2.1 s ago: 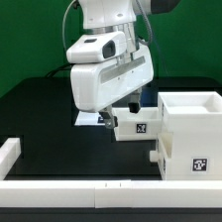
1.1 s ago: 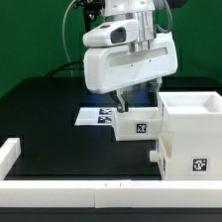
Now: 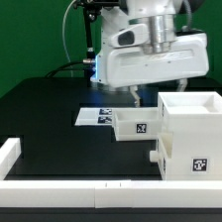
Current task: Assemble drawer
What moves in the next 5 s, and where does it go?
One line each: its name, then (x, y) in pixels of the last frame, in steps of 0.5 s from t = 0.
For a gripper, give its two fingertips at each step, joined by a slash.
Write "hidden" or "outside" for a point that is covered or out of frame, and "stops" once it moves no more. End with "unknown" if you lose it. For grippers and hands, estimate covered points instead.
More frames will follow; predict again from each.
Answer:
white drawer with knob: (138, 124) (139, 123) (139, 122) (139, 121) (132, 115) (116, 108) (104, 116) (104, 121) (110, 119) (111, 124) (109, 126)
gripper: (145, 105)/(176, 101) (149, 110)/(180, 106) (146, 121)/(175, 118) (155, 120)/(167, 119) (156, 113)/(158, 113) (131, 103)/(133, 103) (117, 110)/(119, 109) (119, 112)/(120, 111) (121, 112)/(122, 111) (114, 115)/(114, 115) (109, 118)/(110, 117)

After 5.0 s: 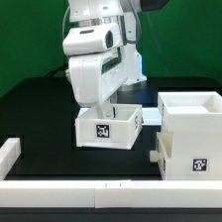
white drawer with knob: (109, 126) (133, 131) (137, 132) (140, 132) (141, 132) (137, 133) (142, 134) (142, 134) (132, 134) (129, 133) (139, 132)
gripper: (109, 118)/(110, 117) (125, 123)/(125, 122) (124, 124)/(123, 123) (128, 124)/(128, 123) (131, 124)/(130, 123) (127, 125)/(127, 124) (142, 126)/(142, 125) (138, 126)/(138, 125) (133, 125)/(133, 125) (124, 125)/(125, 125) (128, 127)/(128, 126)

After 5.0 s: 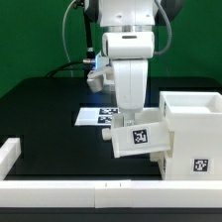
white drawer with knob: (139, 132) (142, 134) (117, 131) (90, 153) (89, 154) (87, 154) (86, 154) (86, 154) (91, 148) (96, 139) (101, 132)
gripper: (128, 127)/(128, 126) (134, 130)/(134, 129) (116, 128)/(117, 128) (93, 142)/(94, 141) (92, 144)/(95, 142) (78, 149)/(88, 136) (77, 151)/(89, 137) (80, 147)/(86, 140) (84, 139)/(85, 138) (93, 125)/(93, 125) (93, 126)/(94, 125)

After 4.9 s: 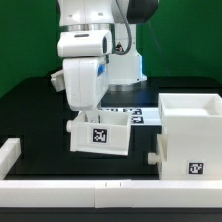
white drawer with knob: (101, 132) (113, 132) (128, 133) (136, 133) (139, 132) (142, 132) (142, 132) (142, 133) (141, 133) (145, 133) (150, 133)
white drawer cabinet: (193, 139) (194, 139) (195, 139) (195, 138) (195, 137) stops
gripper: (93, 126)/(94, 125) (97, 122)/(97, 122) (117, 123)/(118, 122) (129, 123)/(129, 123) (133, 124)/(133, 123) (131, 125)/(131, 125) (129, 126)/(129, 125) (129, 126)/(129, 125) (127, 126)/(127, 126) (123, 127)/(123, 127) (132, 127)/(132, 127)

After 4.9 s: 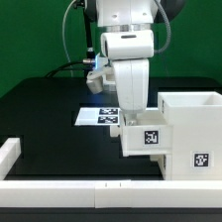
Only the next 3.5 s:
white drawer with knob: (148, 133) (159, 134) (166, 137) (163, 139) (163, 139) (167, 139) (189, 137) (188, 139)
white drawer cabinet: (195, 135) (196, 136) (196, 138) (195, 140) (195, 140) (195, 140) (198, 140) (196, 141)
gripper: (130, 127)/(130, 126) (142, 129)/(141, 129) (149, 128)/(149, 128) (140, 116)/(138, 107) (117, 124)/(118, 112) (121, 133)/(123, 119) (152, 131)/(150, 119) (141, 132)/(140, 119)

